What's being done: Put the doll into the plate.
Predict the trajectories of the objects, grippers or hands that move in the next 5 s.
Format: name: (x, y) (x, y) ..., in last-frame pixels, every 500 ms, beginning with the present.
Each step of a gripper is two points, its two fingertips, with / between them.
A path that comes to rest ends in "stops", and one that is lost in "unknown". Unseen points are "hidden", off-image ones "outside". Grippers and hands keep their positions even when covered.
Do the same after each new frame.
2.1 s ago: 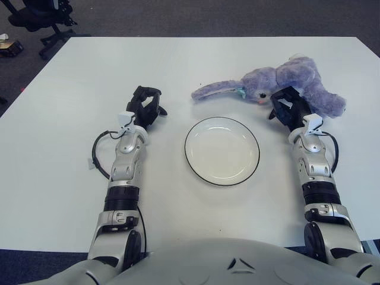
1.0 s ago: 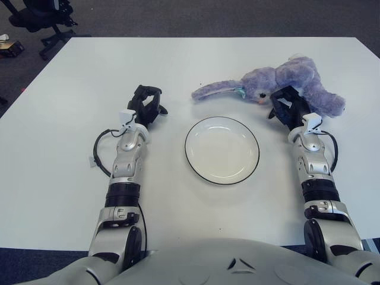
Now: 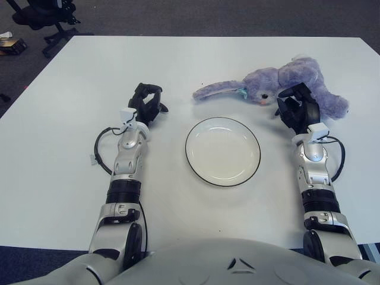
left gripper: (159, 91)/(161, 89) (157, 90)/(160, 87) (156, 89)/(158, 86) (154, 87)/(156, 84) (151, 85)/(153, 81) (149, 83)/(150, 79) (148, 82)/(150, 78) stops
right gripper: (278, 99)/(278, 95) (285, 96)/(289, 89) (292, 94)/(299, 82) (298, 91)/(310, 76) (308, 83)/(328, 65) (308, 85)/(329, 59) (307, 92)/(329, 55) (306, 96)/(329, 58) (305, 101)/(329, 62) (304, 100)/(327, 63) (298, 101)/(318, 66)

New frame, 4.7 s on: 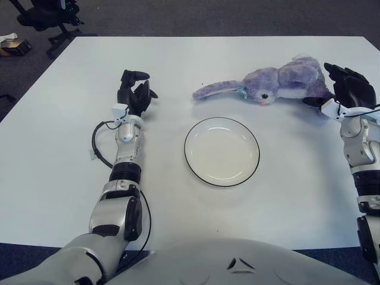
purple plush rabbit doll: (283, 85) (282, 84) (281, 84) (280, 84) (278, 84) (275, 85) (268, 88) (261, 90) (253, 90) (244, 89) (240, 89)
left gripper: (147, 81)/(149, 77) (148, 81)/(149, 76) (148, 81)/(149, 76) (147, 81)/(149, 76) (147, 81)/(149, 76) (148, 80)/(150, 76) (167, 87)/(164, 73) (185, 99)/(180, 73) (203, 115)/(200, 74) (220, 117)/(218, 69) (229, 106)/(226, 58)
right gripper: (302, 100)/(324, 64) (294, 102)/(315, 68) (293, 102)/(313, 70) (292, 103)/(311, 73) (291, 103)/(309, 77) (288, 104)/(307, 78) (282, 103)/(301, 78) (276, 102)/(294, 78) (269, 100)/(284, 76) (262, 98)/(275, 73) (258, 98)/(270, 73)

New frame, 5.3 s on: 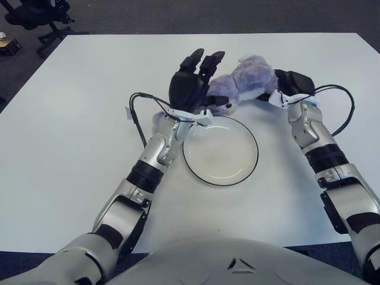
purple plush rabbit doll: (237, 88) (235, 88) (235, 88) (234, 88) (233, 84) (234, 81) (234, 80) (234, 81) (234, 81) stops
left gripper: (229, 100)/(224, 53) (226, 93)/(218, 49) (225, 92)/(216, 52) (224, 93)/(215, 56) (226, 95)/(219, 56) (229, 98)/(223, 58) (229, 100)/(224, 62) (227, 103)/(221, 68) (223, 105)/(214, 71) (220, 105)/(210, 68) (217, 105)/(208, 66)
right gripper: (256, 97)/(268, 72) (255, 97)/(265, 72) (254, 97)/(265, 72) (253, 96)/(263, 70) (251, 92)/(262, 67) (250, 90)/(262, 63) stops

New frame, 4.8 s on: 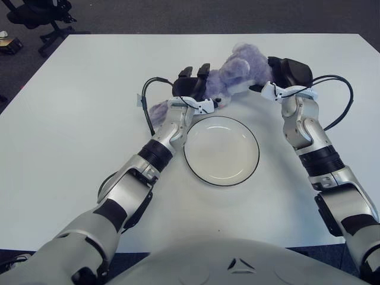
purple plush rabbit doll: (232, 79) (231, 79) (231, 78) (230, 78) (228, 77) (227, 79) (227, 78) (227, 68) (225, 59) (225, 49) (225, 46)
left gripper: (218, 105)/(208, 66) (217, 105)/(207, 67) (216, 106)/(206, 67) (214, 106)/(204, 67) (211, 105)/(202, 65) (211, 104)/(200, 66) (208, 98)/(198, 62) (206, 85)/(197, 49) (203, 74)/(194, 36) (199, 60)/(190, 27) (195, 37)/(184, 28)
right gripper: (249, 88)/(262, 61) (249, 87)/(262, 60) (248, 87)/(261, 59) (248, 87)/(261, 59) (247, 88)/(260, 60) (247, 89)/(259, 62) (249, 87)/(260, 64) (254, 73)/(266, 58) (256, 59)/(269, 53) (260, 47)/(274, 42) (258, 52)/(274, 39)

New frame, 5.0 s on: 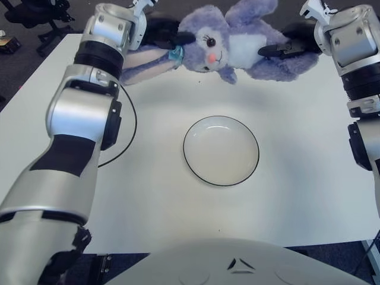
purple plush rabbit doll: (225, 46) (233, 46) (236, 81) (237, 90) (227, 107) (231, 111) (235, 116) (239, 121) stops
left gripper: (195, 37)/(184, 28) (194, 16)/(185, 37) (197, 6)/(201, 36) (205, 14)/(214, 35) (201, 39)/(217, 9) (202, 54)/(223, 15) (202, 69)/(229, 21) (202, 84)/(236, 27) (202, 86)/(235, 33) (201, 89)/(232, 39) (198, 93)/(228, 45)
right gripper: (258, 52)/(274, 39) (262, 55)/(276, 41) (266, 68)/(277, 53) (271, 75)/(278, 61) (267, 74)/(272, 71) (271, 68)/(269, 62) (275, 62)/(266, 52) (280, 56)/(264, 43) (278, 42)/(273, 27) (282, 50)/(281, 29) (289, 73)/(287, 43)

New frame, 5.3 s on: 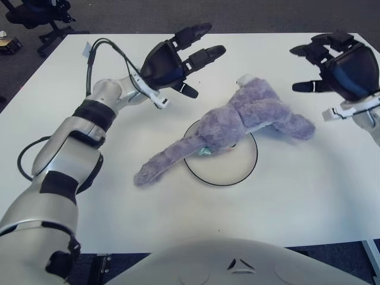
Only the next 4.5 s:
left gripper: (197, 96)/(225, 49) (194, 107)/(219, 61) (192, 105)/(211, 56) (193, 104)/(212, 55) (192, 104)/(209, 56) (193, 105)/(209, 58) (195, 106)/(210, 60) (196, 108)/(211, 63) (197, 110)/(213, 65) (199, 111)/(215, 66)
right gripper: (293, 87)/(290, 51) (292, 106)/(289, 69) (294, 119)/(291, 78) (294, 127)/(292, 81) (291, 132)/(291, 83) (284, 131)/(284, 82) (275, 129)/(275, 80) (266, 126)/(265, 80) (259, 125)/(258, 81) (253, 123)/(252, 82)

